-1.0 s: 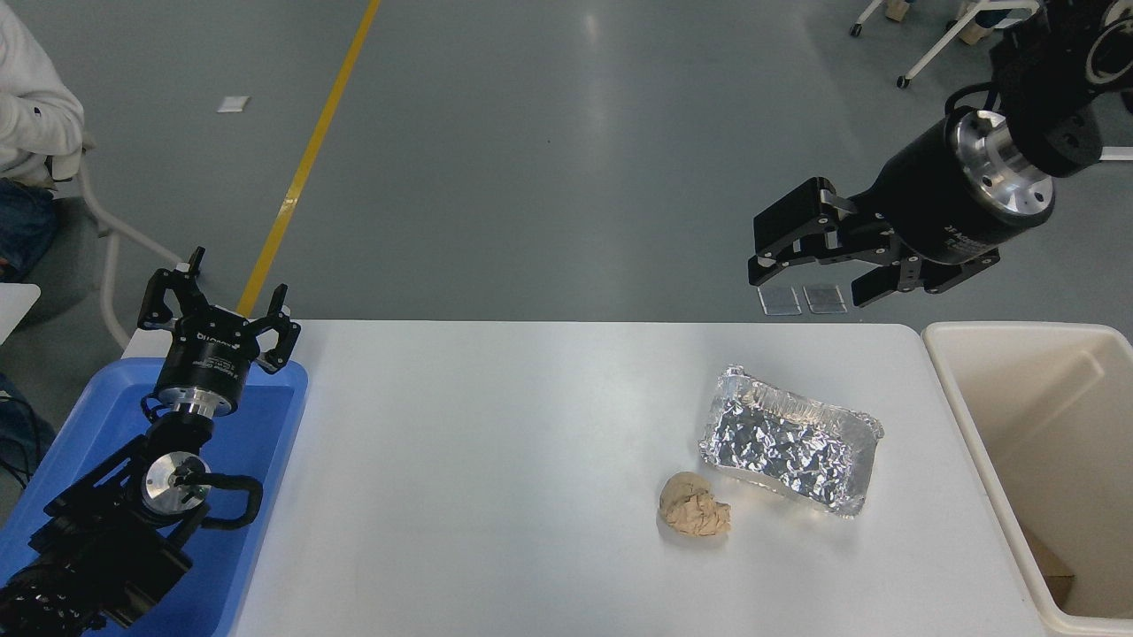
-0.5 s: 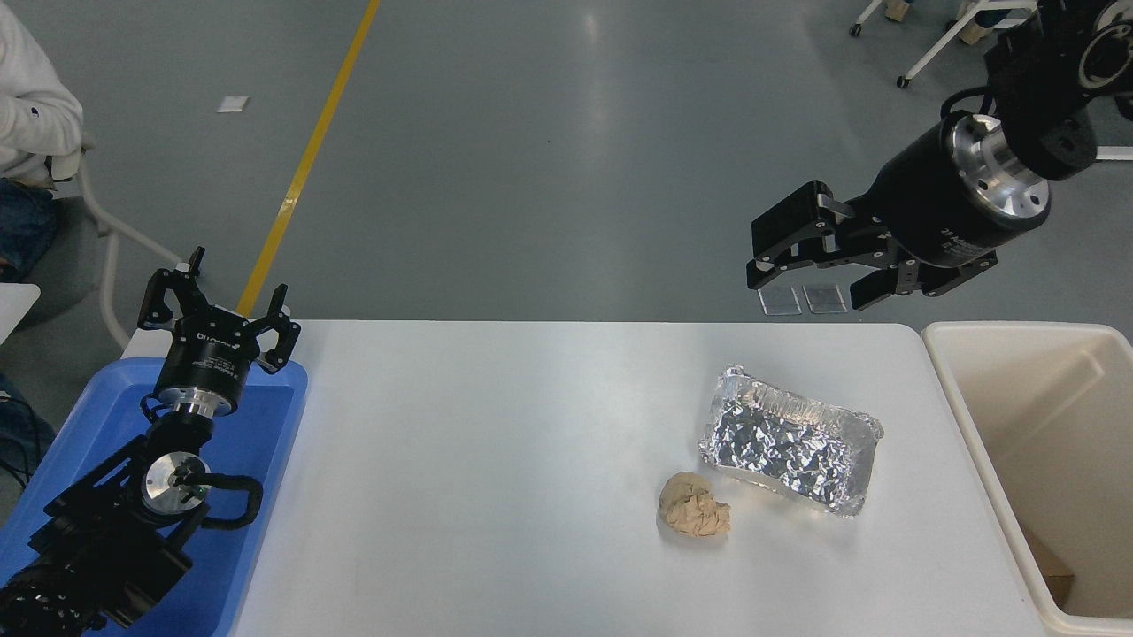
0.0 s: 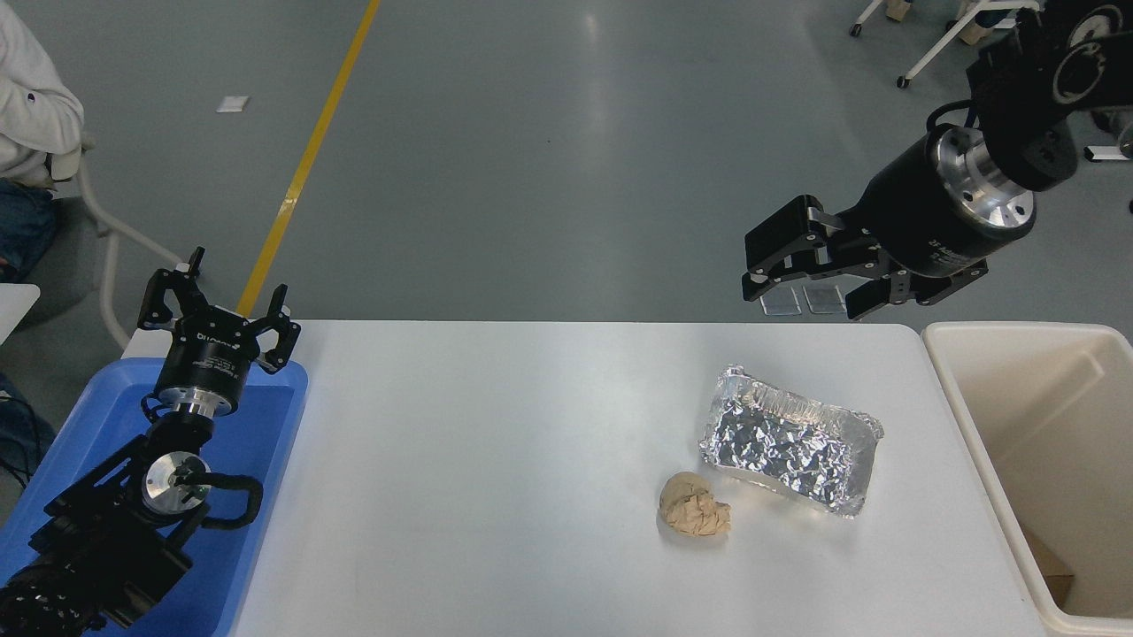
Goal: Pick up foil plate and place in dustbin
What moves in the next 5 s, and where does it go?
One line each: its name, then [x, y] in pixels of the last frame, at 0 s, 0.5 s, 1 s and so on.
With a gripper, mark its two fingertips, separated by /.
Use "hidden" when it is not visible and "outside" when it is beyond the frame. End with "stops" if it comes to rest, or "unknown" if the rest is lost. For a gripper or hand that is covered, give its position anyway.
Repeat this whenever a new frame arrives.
crumpled aluminium foil tray: [790, 442] [790, 442] [790, 442] [790, 442] [790, 442] [790, 442] [790, 442] [790, 437] [802, 389] [829, 261] [869, 128]
robot's right gripper: [759, 293]/[855, 309] [770, 306]/[864, 324] [774, 305]/[867, 326] [817, 351]/[902, 375] [868, 383]/[945, 403] [845, 428]/[916, 449] [853, 460]/[913, 482] [864, 483]/[864, 483] [873, 441]/[873, 441] [900, 312]/[900, 312] [947, 164]/[947, 164]

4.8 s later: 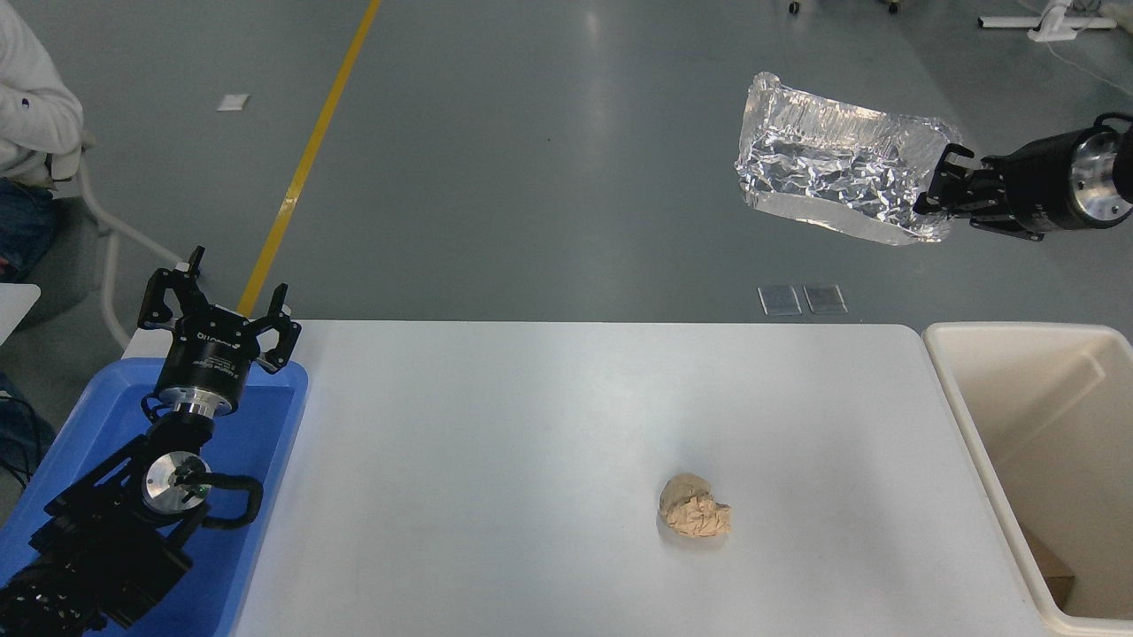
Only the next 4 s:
crumpled aluminium foil tray: [844, 163] [902, 79] [937, 62] [1085, 119] [1128, 284] [1101, 411] hidden hidden hidden
robot's right gripper: [922, 218]/[922, 218] [982, 129]/[982, 129] [1060, 99]/[1060, 99] outside outside outside outside [1047, 237]/[1100, 288] [827, 165]/[888, 200]

